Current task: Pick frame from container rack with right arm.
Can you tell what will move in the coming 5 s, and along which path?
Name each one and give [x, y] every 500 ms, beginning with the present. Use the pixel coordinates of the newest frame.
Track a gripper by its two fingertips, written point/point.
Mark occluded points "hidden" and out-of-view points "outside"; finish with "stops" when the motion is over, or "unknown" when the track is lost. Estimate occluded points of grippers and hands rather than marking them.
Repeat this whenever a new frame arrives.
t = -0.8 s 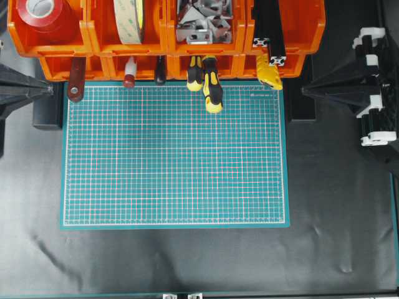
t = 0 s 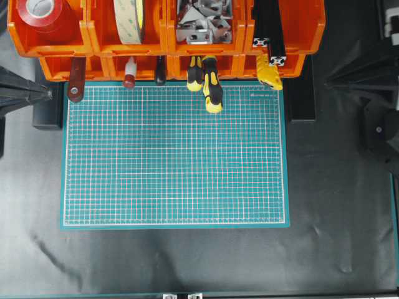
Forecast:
black aluminum extrusion frame: [274, 24] [274, 24] [274, 24] [274, 24] [274, 24] [274, 24] [279, 23] [285, 43] [263, 114] [226, 192] [204, 179]
robot's left gripper: [44, 83]/[43, 89] [44, 84]/[44, 90] [44, 84]/[44, 90] [44, 85]/[44, 90] [44, 86]/[43, 91] [43, 87]/[43, 93] [43, 87]/[42, 93] [39, 86]/[38, 92] [20, 77]/[19, 83] [15, 75]/[15, 81] [10, 70]/[9, 76]
robot's right gripper: [334, 84]/[333, 76] [315, 92]/[315, 83] [310, 72]/[313, 64] [297, 99]/[313, 62] [276, 100]/[289, 58] [265, 81]/[277, 40] [270, 71]/[274, 55] [288, 83]/[295, 67] [256, 191]/[260, 183] [238, 240]/[233, 234] [220, 215]/[213, 208]

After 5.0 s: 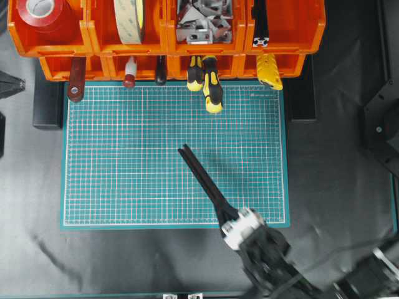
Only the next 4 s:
black aluminum extrusion frame: [204, 179] [195, 168] [185, 157] stops
robot's left gripper: [10, 70]/[9, 76] [10, 71]/[9, 77] [10, 71]/[9, 77] [9, 72]/[8, 78] [9, 73]/[8, 79] [3, 72]/[2, 78] [2, 76]/[2, 82] outside outside
robot's right gripper: [220, 215]/[213, 208] [199, 178]/[192, 168] [198, 183]/[190, 173] [200, 195]/[193, 184] [210, 208]/[197, 187] [213, 212]/[204, 175] [230, 199]/[232, 151] [272, 166]/[278, 111] [334, 124]/[338, 69]

